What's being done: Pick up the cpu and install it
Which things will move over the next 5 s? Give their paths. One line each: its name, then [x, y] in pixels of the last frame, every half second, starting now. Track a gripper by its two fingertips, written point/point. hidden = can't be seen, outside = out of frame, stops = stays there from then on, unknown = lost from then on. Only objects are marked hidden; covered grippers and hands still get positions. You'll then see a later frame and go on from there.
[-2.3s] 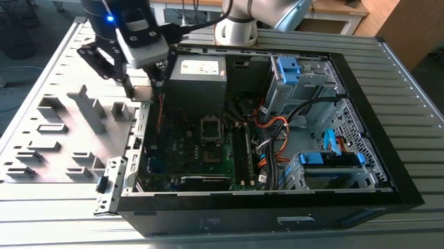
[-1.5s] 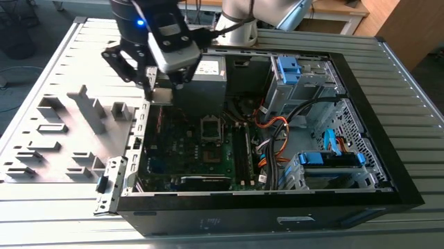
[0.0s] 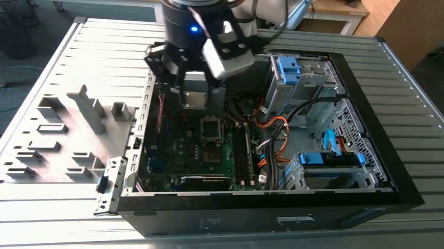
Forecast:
square silver CPU: [195, 100] [201, 101] [207, 102] [212, 102] [213, 105] [214, 107] [214, 109] stops
gripper: [210, 104]/[189, 104] [222, 104]/[200, 104] [224, 104]/[202, 104] [226, 105]/[204, 106] [227, 107]/[206, 108] [227, 109]/[206, 110] stops

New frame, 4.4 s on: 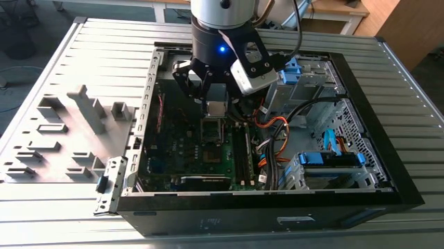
square silver CPU: [216, 109] [216, 111] [216, 112] [216, 113] [216, 114] [216, 115] [216, 115] [215, 116] [215, 118] [214, 120] [213, 122]
gripper: [229, 112]/[208, 112] [229, 112]/[209, 112] [229, 113]/[209, 114] [228, 115]/[208, 116] [228, 116]/[208, 117] [228, 116]/[208, 117] [228, 117]/[208, 118] [228, 120]/[208, 120] [228, 120]/[208, 121] [227, 122]/[208, 122] [226, 125]/[207, 125]

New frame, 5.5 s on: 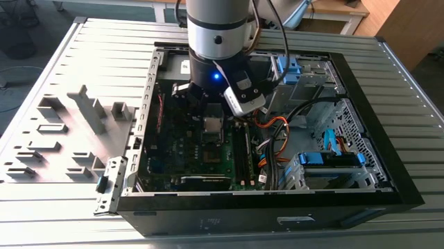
square silver CPU: [212, 125] [212, 128] [212, 131] [212, 134] [212, 137] [211, 140] [210, 142] [210, 142] [210, 143] [210, 145] [210, 147]
gripper: [225, 128]/[206, 128] [225, 131]/[206, 131] [225, 134]/[206, 134] [224, 136]/[206, 137] [224, 139]/[206, 140] [223, 142]/[206, 142] [223, 144]/[206, 145] [223, 146]/[206, 146] [223, 146]/[206, 146] [223, 147]/[206, 148] [223, 149]/[206, 150]

